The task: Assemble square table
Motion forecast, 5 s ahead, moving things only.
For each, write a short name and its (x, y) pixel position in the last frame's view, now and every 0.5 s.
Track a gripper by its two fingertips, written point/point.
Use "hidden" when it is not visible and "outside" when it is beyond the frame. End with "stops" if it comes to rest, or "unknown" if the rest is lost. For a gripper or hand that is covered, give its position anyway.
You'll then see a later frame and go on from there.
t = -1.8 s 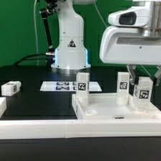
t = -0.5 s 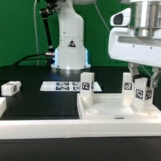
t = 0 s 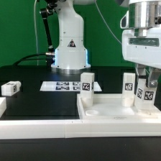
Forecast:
gripper: (144, 84)/(151, 86) (146, 83)/(154, 87) (136, 85)/(158, 89) (132, 86)/outside (132, 86)/outside (135, 87)/(160, 88) (140, 87)/(154, 88) (139, 87)/(152, 89) (139, 87)/(150, 89) (141, 88)/(148, 90) (144, 87)/(147, 90)

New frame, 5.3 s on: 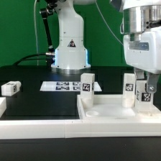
gripper: (142, 87)/(151, 91) (140, 87)/outside (135, 88)/outside (133, 89)/outside (133, 89)/outside (140, 88)/(154, 88) (138, 88)/(151, 89) (139, 88)/(149, 90) (140, 88)/(146, 90) (138, 88)/(148, 91) (135, 88)/(157, 91)

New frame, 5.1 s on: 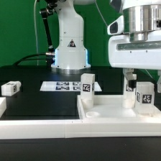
gripper: (134, 88)/(158, 91) (132, 88)/outside (130, 89)/(160, 89) (137, 88)/(156, 88) (139, 88)/(153, 89) (140, 88)/(152, 89) (142, 87)/(150, 89) (144, 88)/(148, 90) (142, 87)/(152, 91) (136, 89)/(159, 91) (132, 89)/outside

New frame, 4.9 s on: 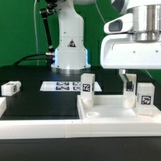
gripper: (132, 89)/outside (130, 89)/(160, 89) (138, 89)/(152, 90) (137, 89)/(151, 90) (140, 89)/(150, 90) (141, 89)/(147, 90) (143, 89)/(145, 91) (142, 88)/(149, 92) (136, 90)/(157, 93) (133, 90)/outside (129, 90)/(160, 92)

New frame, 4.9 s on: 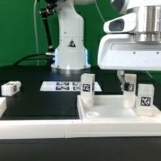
gripper: (130, 90)/outside (136, 91)/(154, 91) (138, 91)/(152, 92) (140, 90)/(150, 92) (143, 90)/(148, 92) (145, 90)/(147, 92) (144, 90)/(147, 93) (138, 90)/(157, 94) (133, 92)/outside (130, 91)/outside (138, 92)/(152, 92)

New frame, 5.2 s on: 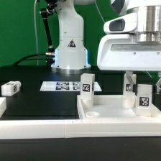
white table leg: (144, 101) (144, 101) (144, 101) (145, 101) (145, 101) (145, 101) (145, 101) (145, 101) (144, 101) (140, 101) (137, 101)
white square tabletop: (119, 111) (120, 111) (120, 111) (120, 111) (120, 111) (120, 111) (120, 111) (120, 111) (119, 111) (114, 110) (111, 109)
gripper: (138, 92)/(152, 92) (137, 91)/(150, 92) (138, 91)/(147, 93) (140, 90)/(144, 92) (140, 90)/(143, 93) (139, 90)/(155, 95) (134, 90)/(160, 94) (128, 91)/(159, 93) (127, 91)/(157, 93) (135, 91)/(149, 92) (128, 90)/(141, 92)

